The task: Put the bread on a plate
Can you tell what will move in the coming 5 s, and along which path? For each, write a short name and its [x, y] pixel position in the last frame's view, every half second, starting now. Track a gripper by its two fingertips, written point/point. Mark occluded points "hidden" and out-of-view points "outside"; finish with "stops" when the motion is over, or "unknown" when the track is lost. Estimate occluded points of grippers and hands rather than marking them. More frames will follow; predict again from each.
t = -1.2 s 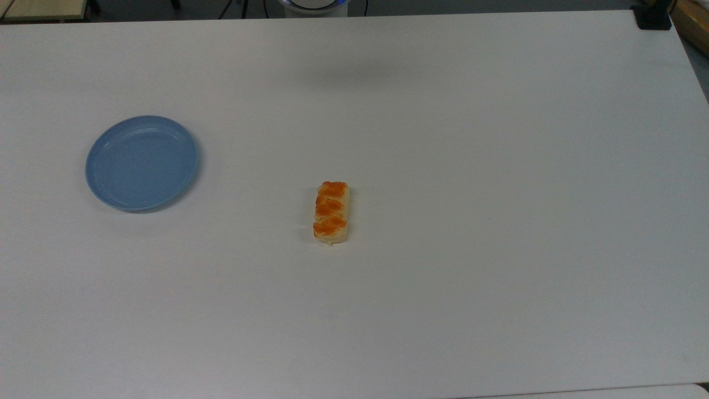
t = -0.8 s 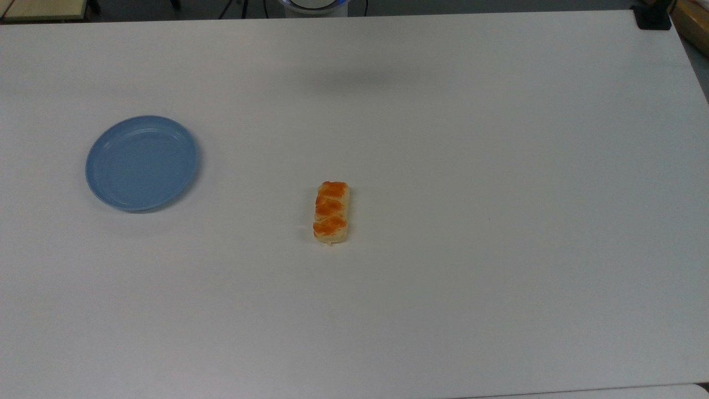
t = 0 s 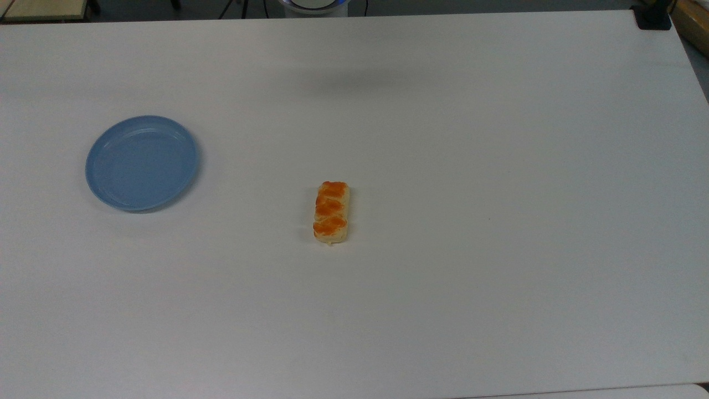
golden bread roll: [331, 212] [331, 212] [331, 212] [331, 212] [331, 212] [331, 212] [331, 212] [321, 208] [233, 158] [159, 146] [127, 153]
gripper: outside outside [229, 32]/[293, 37] [245, 109]/[304, 114] [280, 160]/[334, 166] [306, 194]/[356, 201] [314, 208]/[350, 213] [319, 206]/[332, 207] [231, 153]/[245, 155] [152, 131]/[166, 134] [113, 146]/[131, 151]

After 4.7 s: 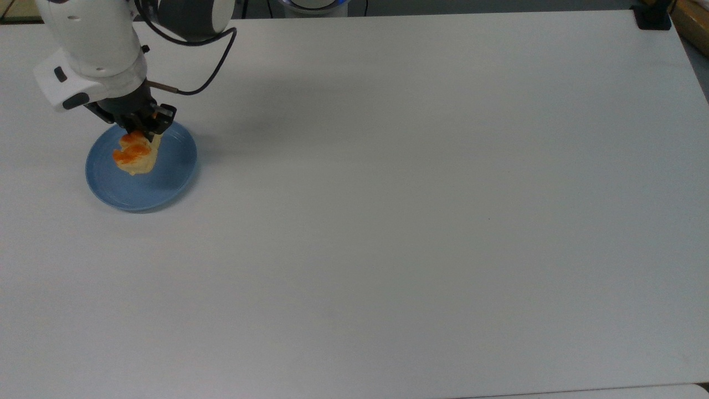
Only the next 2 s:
golden bread roll: [141, 144] [122, 157] [128, 159] stops
gripper: [138, 137]/[152, 140] [117, 152]/[135, 157] [108, 152]/[154, 164] [100, 126]/[151, 144] [179, 81]/[237, 92]

